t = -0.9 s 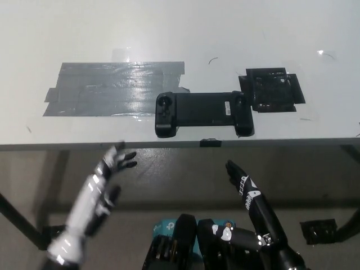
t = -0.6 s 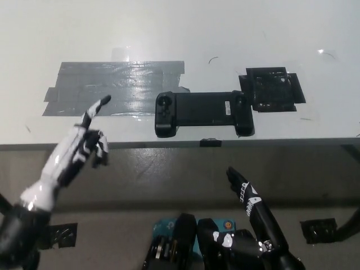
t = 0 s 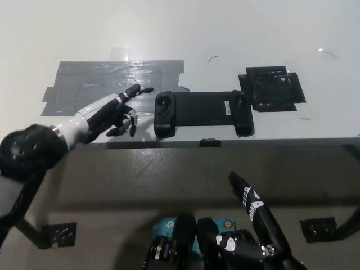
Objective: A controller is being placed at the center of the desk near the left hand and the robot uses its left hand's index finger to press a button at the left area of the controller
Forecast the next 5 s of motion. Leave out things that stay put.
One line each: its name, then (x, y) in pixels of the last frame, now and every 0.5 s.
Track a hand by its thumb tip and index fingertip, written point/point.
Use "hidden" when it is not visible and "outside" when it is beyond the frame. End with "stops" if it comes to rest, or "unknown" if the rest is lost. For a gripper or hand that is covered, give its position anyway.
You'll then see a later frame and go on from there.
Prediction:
left robot hand: (138, 86)/(152, 89) (157, 92)/(164, 113) (154, 76)/(161, 107) (152, 76)/(160, 108) (154, 74)/(161, 106) (160, 76)/(165, 105) (161, 77)/(166, 107) (161, 79)/(166, 107) (160, 83)/(165, 111) (163, 88)/(165, 112) (168, 93)/(166, 112)
right robot hand: (205, 236)/(232, 173) (206, 236)/(233, 171) (206, 235)/(233, 168) (205, 234)/(232, 168) (204, 234)/(230, 167) (203, 231)/(229, 164) (202, 228)/(228, 161) (201, 226)/(227, 159) (200, 225)/(227, 157) (200, 223)/(226, 156) (200, 220)/(225, 153)

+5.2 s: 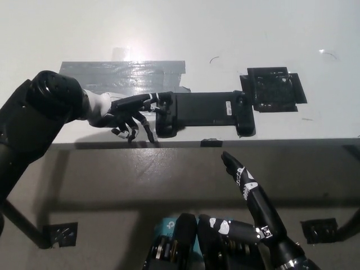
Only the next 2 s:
left robot hand: (170, 96)/(166, 112) (177, 109)/(181, 131) (172, 118)/(199, 133) (161, 201)/(191, 195) (144, 201)/(162, 186)
right robot hand: (200, 218)/(224, 152) (200, 226)/(226, 159) (200, 227)/(224, 163) (200, 229)/(224, 164) (200, 231)/(223, 166)

